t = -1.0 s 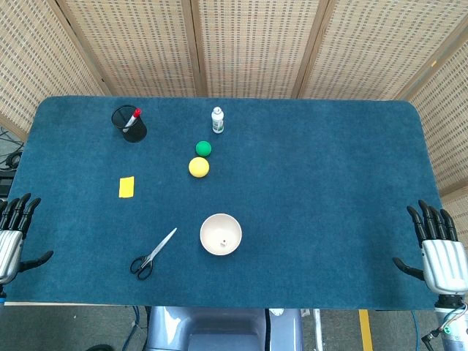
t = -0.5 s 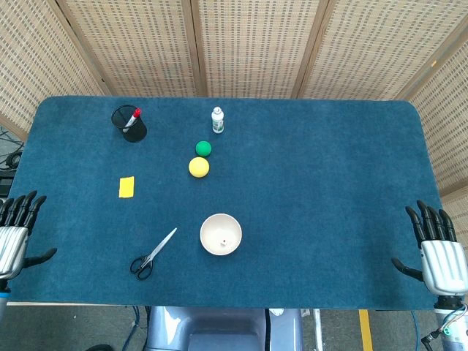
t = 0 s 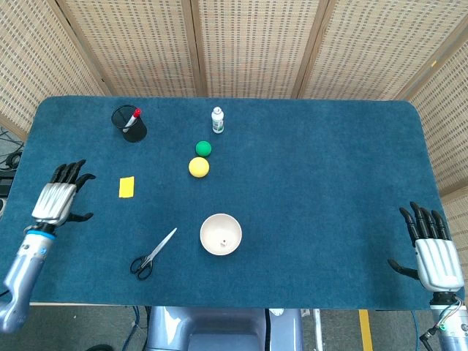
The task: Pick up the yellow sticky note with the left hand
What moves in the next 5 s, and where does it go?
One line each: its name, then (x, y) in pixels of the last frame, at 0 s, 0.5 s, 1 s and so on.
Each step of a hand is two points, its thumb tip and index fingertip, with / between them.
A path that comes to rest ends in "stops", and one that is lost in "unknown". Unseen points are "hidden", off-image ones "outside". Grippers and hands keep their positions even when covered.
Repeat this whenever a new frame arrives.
left hand: (92, 214)/(95, 177) (109, 204)/(110, 171) (118, 201)/(119, 174) (122, 199)/(122, 175) (125, 195)/(125, 170) (126, 184)/(126, 162) (117, 195)/(117, 184) (120, 198)/(120, 190) (120, 197)/(120, 190) (121, 196)/(122, 191) (121, 193)/(121, 189)

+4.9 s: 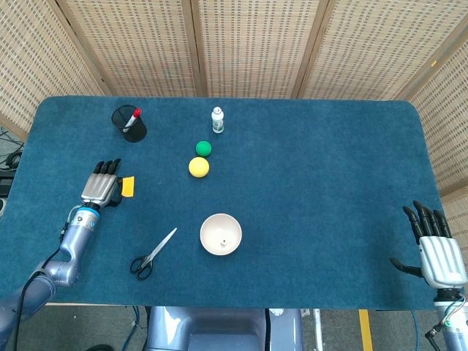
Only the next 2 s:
yellow sticky note: (127, 186) (129, 181) (132, 163) (123, 163) (76, 193)
left hand: (121, 195)/(121, 191) (123, 183)/(123, 180) (126, 163)/(125, 160) (116, 161)/(110, 128) (65, 191)/(51, 136)

